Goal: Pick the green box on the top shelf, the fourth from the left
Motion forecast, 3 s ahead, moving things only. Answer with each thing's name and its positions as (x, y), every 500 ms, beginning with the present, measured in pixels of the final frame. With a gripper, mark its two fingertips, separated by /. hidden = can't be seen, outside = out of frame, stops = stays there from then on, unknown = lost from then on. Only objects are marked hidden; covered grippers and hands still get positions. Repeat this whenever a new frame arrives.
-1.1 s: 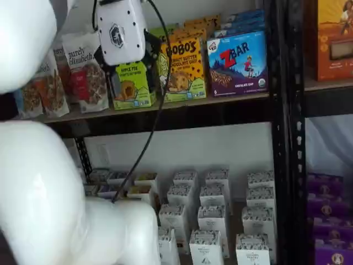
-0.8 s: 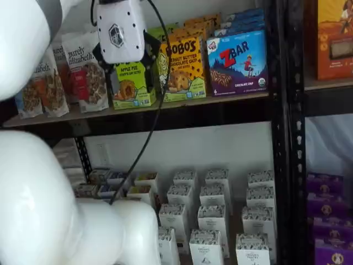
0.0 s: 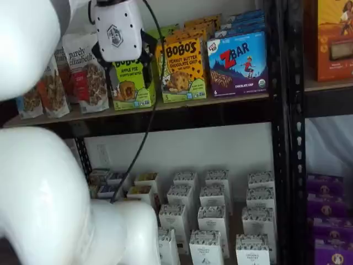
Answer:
white gripper with black fingers: (111, 92)/(147, 88) (109, 87)/(143, 83) (109, 83)/(141, 80) (110, 79)/(140, 75) (108, 74)/(138, 70) (106, 71)/(134, 68) (106, 72)/(135, 68)

